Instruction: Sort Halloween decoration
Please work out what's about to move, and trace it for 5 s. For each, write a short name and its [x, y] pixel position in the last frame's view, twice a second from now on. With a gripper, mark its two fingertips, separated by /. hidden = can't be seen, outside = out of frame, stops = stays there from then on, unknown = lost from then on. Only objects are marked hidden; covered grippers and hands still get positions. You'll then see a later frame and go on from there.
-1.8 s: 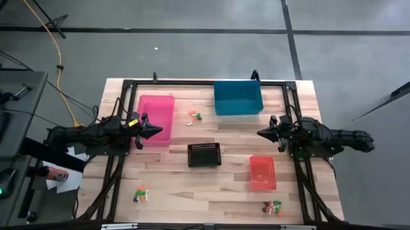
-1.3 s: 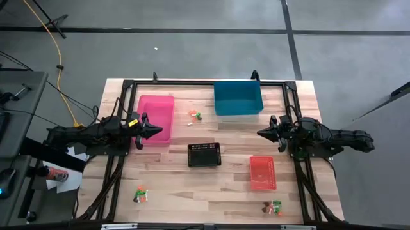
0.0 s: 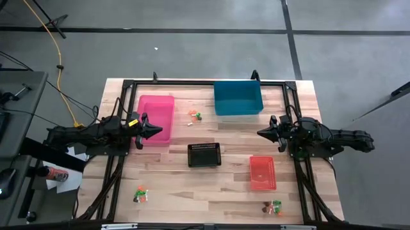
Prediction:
robot's right gripper: [257, 133]/[257, 133] [257, 133]/[257, 133] [257, 133]/[257, 133] [257, 133]/[257, 133] [257, 133]/[257, 133] [257, 126]/[257, 126] [257, 124]/[257, 124] [257, 124]/[257, 124] [266, 113]/[266, 112] [249, 132]/[248, 125] [244, 174]/[243, 167]

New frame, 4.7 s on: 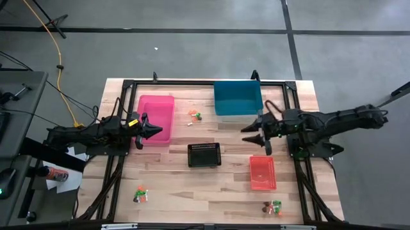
robot's right gripper: [242, 140]/[241, 133] [250, 195]/[251, 188] [265, 219]/[270, 214] [263, 215]/[270, 211] [263, 224]/[270, 219] [260, 217]/[266, 212] [262, 214]/[269, 210] [262, 213]/[268, 209] [261, 213]/[266, 210] stops

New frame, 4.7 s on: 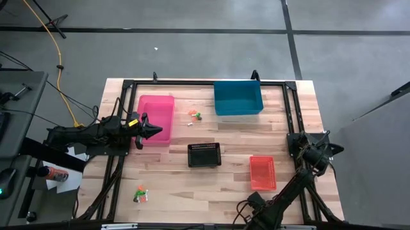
robot's left gripper: [162, 130]/[162, 130] [162, 130]/[162, 130] [162, 130]/[162, 130] [162, 130]/[162, 130] [162, 130]/[162, 130] [162, 130]/[162, 130] [162, 130]/[162, 130] [162, 130]/[162, 130] [162, 130]/[162, 130] [162, 128]/[162, 128] [159, 119]/[159, 120]
robot's right gripper: [263, 214]/[267, 211] [264, 213]/[266, 211] [257, 213]/[258, 211] [252, 184]/[253, 181] [220, 162]/[221, 160] [205, 157]/[205, 155] [206, 159]/[207, 154] [205, 157]/[206, 152] [203, 133]/[204, 129] [203, 116]/[204, 112] [200, 123]/[201, 119]

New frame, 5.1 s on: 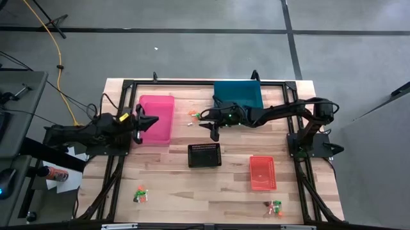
robot's left gripper: [159, 118]/[159, 118] [170, 116]/[172, 121] [172, 117]/[173, 125] stops
robot's right gripper: [199, 124]/[200, 120] [198, 124]/[199, 119] [199, 119]/[200, 114] [198, 120]/[198, 116] [199, 119]/[200, 115] [198, 121]/[200, 117] [199, 121]/[200, 117] [204, 127]/[204, 123] [204, 123]/[204, 119] [205, 125]/[205, 121] [212, 126]/[213, 122]

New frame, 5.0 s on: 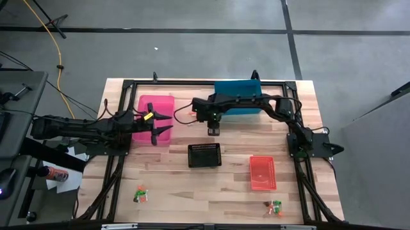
robot's right gripper: [212, 126]/[213, 122] [211, 124]/[211, 120] [202, 113]/[202, 109] [200, 113]/[203, 106] [203, 113]/[207, 106] [202, 117]/[207, 111] [203, 116]/[205, 112] [207, 114]/[208, 112] [208, 105]/[209, 103] [222, 118]/[223, 116] [213, 132]/[213, 130]

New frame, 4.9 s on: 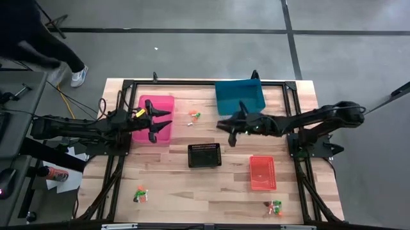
small black toy: [217, 127] [197, 156] [195, 157] [197, 159] stops
robot's left gripper: [171, 113]/[172, 120] [172, 116]/[173, 123] [172, 116]/[173, 124] [172, 116]/[173, 123] [172, 116]/[173, 123] [172, 116]/[173, 123] [171, 121]/[173, 127] [145, 166]/[148, 172] [130, 191]/[135, 196] [130, 199]/[135, 204] [131, 197]/[137, 202]
robot's right gripper: [217, 126]/[217, 124] [198, 151]/[198, 149] [197, 153]/[197, 151] [200, 157]/[200, 152] [198, 154]/[197, 147] [208, 144]/[209, 137] [209, 134]/[210, 127] [209, 134]/[211, 127] [209, 127]/[211, 120] stops

